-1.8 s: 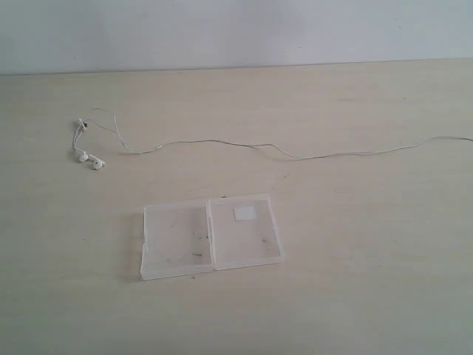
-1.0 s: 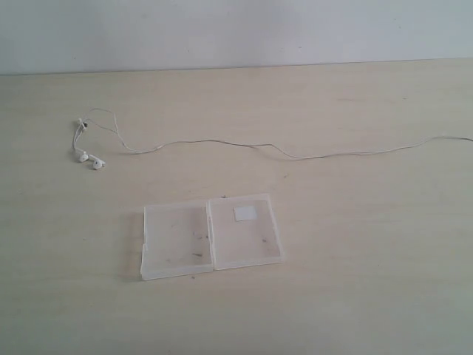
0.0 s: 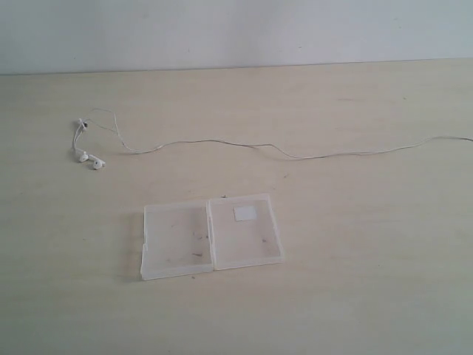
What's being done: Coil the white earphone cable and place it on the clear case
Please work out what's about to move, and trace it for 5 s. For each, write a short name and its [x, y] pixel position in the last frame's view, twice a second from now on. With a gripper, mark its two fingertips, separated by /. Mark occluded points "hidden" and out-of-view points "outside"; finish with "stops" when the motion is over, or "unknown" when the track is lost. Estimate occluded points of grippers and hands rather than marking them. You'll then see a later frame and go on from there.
white earphone cable: [235, 144] [235, 144] [235, 144] [235, 144] [235, 144] [235, 144] [235, 144] [235, 144] [235, 144] [243, 120] [260, 91]
right gripper: outside outside [458, 16]/[452, 6] [401, 64]/[392, 52] [333, 115]/[323, 100] [292, 146]/[283, 131] [288, 154]/[280, 139] [286, 158]/[279, 143] [285, 158]/[280, 148] [302, 91]/[299, 85] [325, 6]/[323, 5]

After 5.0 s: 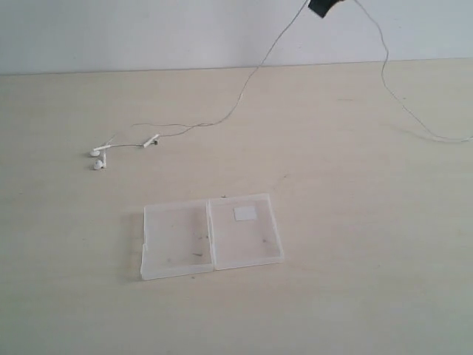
white earphone cable: [262, 89] [284, 87] [354, 116] [301, 133] [298, 129] [282, 141] [254, 119] [281, 123] [315, 133] [349, 143] [353, 146]
left gripper: outside outside outside outside outside outside outside outside outside [130, 158]/[127, 152] [157, 137]/[138, 121]

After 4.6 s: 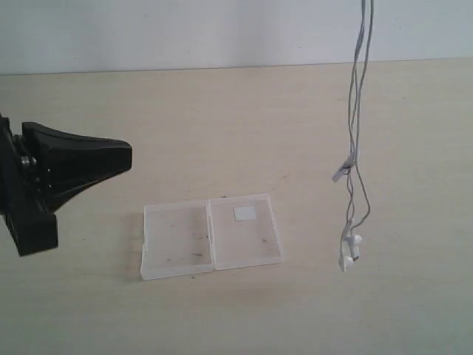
white earphone cable: [354, 144] [353, 146] [352, 148] [351, 149] [261, 129] [285, 121] [340, 148] [307, 150] [279, 142] [282, 144] [267, 141]
left gripper: [130, 158]/[127, 152] [161, 134]/[139, 116] [192, 111]/[152, 80] [223, 87]/[164, 44] [329, 59]/[264, 22] [358, 21]/[299, 2] [360, 44]/[313, 14] [343, 52]/[323, 37] [335, 61]/[331, 56] [333, 77]/[330, 72] [333, 64]/[330, 58]

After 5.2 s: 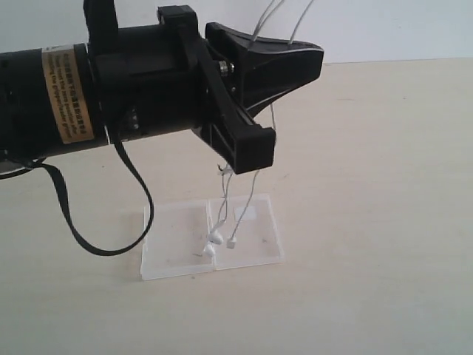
white earphone cable: [248, 129] [251, 129] [253, 129] [249, 129] [227, 125] [194, 116] [167, 112] [157, 129] [156, 129] [155, 122] [151, 119]
left gripper: [321, 64]/[319, 58] [313, 76]/[310, 71] [305, 89]/[302, 84] [289, 93]/[286, 88] [266, 76]/[264, 71] [237, 45]/[235, 39] [204, 15]/[202, 11] [188, 0]/[186, 0] stops
right gripper: outside outside outside [342, 35]/[310, 13] outside outside [215, 154]/[240, 87] [184, 166]/[199, 105] [167, 144]/[180, 89] [101, 230]/[117, 154] [91, 186]/[108, 138]

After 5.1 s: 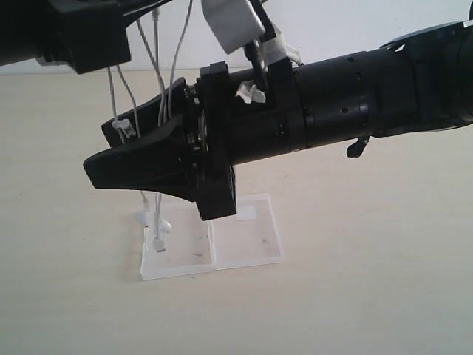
white earphone cable: [150, 118] [157, 129] [166, 140] [178, 151] [190, 163] [214, 175] [224, 183] [211, 185] [198, 188] [197, 196] [199, 204]
left gripper: [185, 0]/[183, 0] [182, 0]/[180, 0] [174, 10]/[172, 10] [150, 48]/[148, 45] [127, 86]/[125, 81] [148, 121]/[113, 99] [146, 154]/[92, 116] [91, 186]/[53, 144] [35, 219]/[15, 171] [23, 223]/[6, 175] [18, 223]/[1, 176]
right gripper: [88, 174]/[106, 134] [101, 174]/[110, 153] [118, 175]/[120, 168] [145, 180]/[148, 173] [173, 184]/[176, 177] [203, 176]/[205, 170] [217, 172]/[218, 167] [209, 181]/[210, 175] [202, 189]/[202, 183] [206, 194]/[206, 188] [213, 199]/[211, 193]

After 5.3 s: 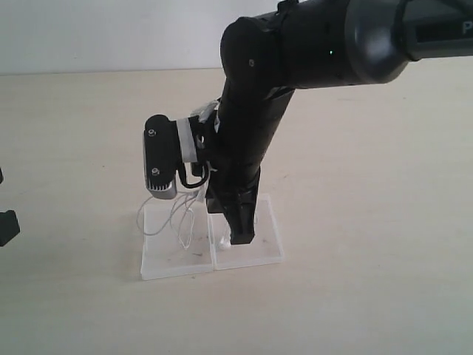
white earphone cable: [202, 214] [201, 218] [200, 222] stops
right gripper: [216, 211]/[214, 205] [216, 217]/[215, 211] [216, 223]/[215, 217] [217, 225]/[215, 219] [217, 227]/[215, 218] [219, 237]/[212, 211] [219, 228]/[211, 202] [235, 200]/[228, 175] [266, 154]/[259, 130] [347, 125]/[349, 109] [400, 98]/[406, 84]

